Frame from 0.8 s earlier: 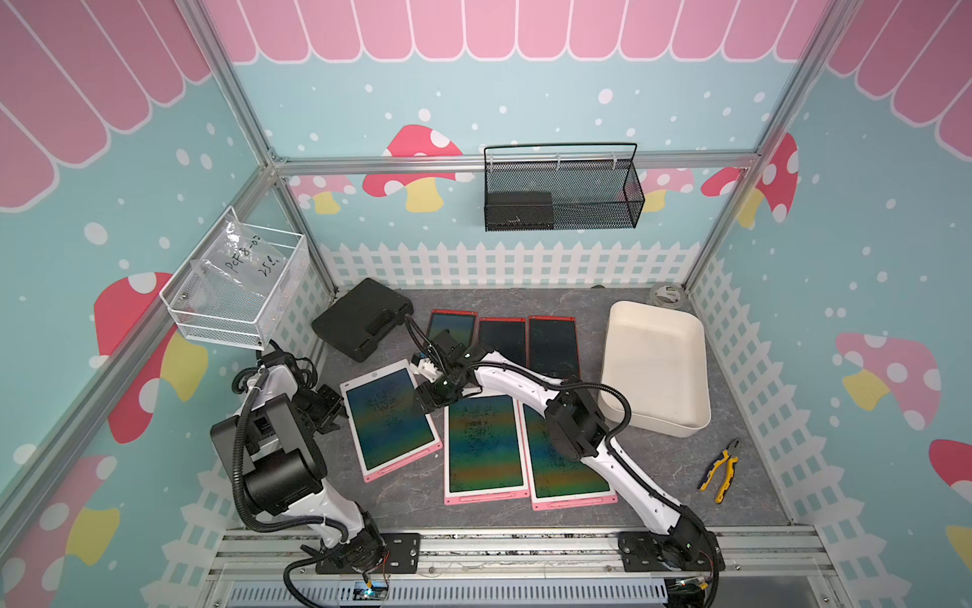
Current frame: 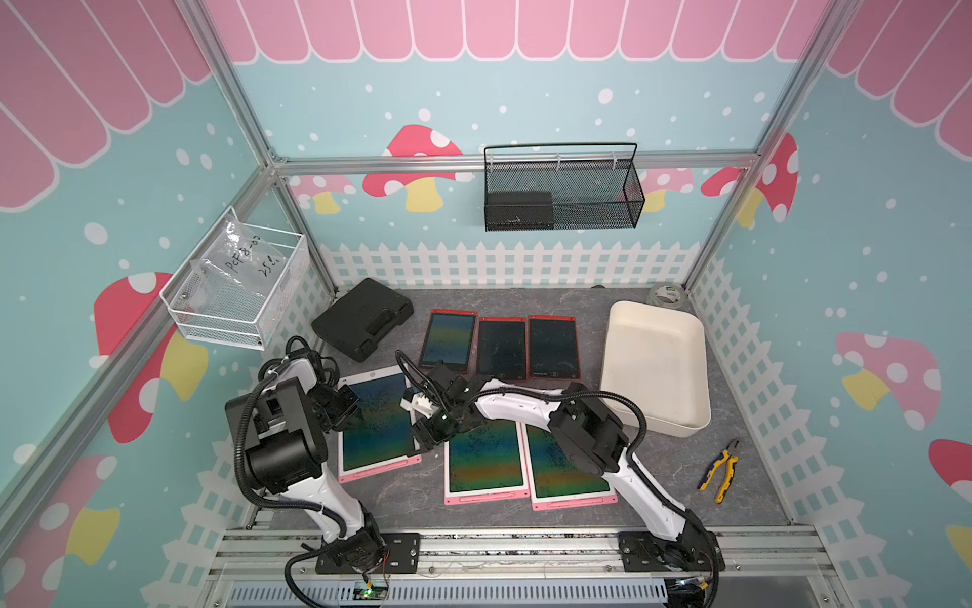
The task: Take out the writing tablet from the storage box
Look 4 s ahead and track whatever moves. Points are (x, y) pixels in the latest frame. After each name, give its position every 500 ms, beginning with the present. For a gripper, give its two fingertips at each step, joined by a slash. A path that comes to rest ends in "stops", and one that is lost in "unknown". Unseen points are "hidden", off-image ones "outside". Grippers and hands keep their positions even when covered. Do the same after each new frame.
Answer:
robot's left gripper: (356, 427)/(362, 420) (359, 424)/(366, 418) (357, 398)/(365, 391) (373, 349)/(382, 344) (367, 367)/(383, 361) (352, 367)/(386, 354) (358, 377)/(394, 366) (362, 365)/(398, 357) (368, 362)/(403, 356)
robot's right gripper: (408, 455)/(422, 447) (402, 474)/(415, 465) (417, 438)/(430, 430) (500, 359)/(517, 350) (575, 350)/(612, 343) (621, 365)/(661, 364) (631, 370)/(673, 370) stops

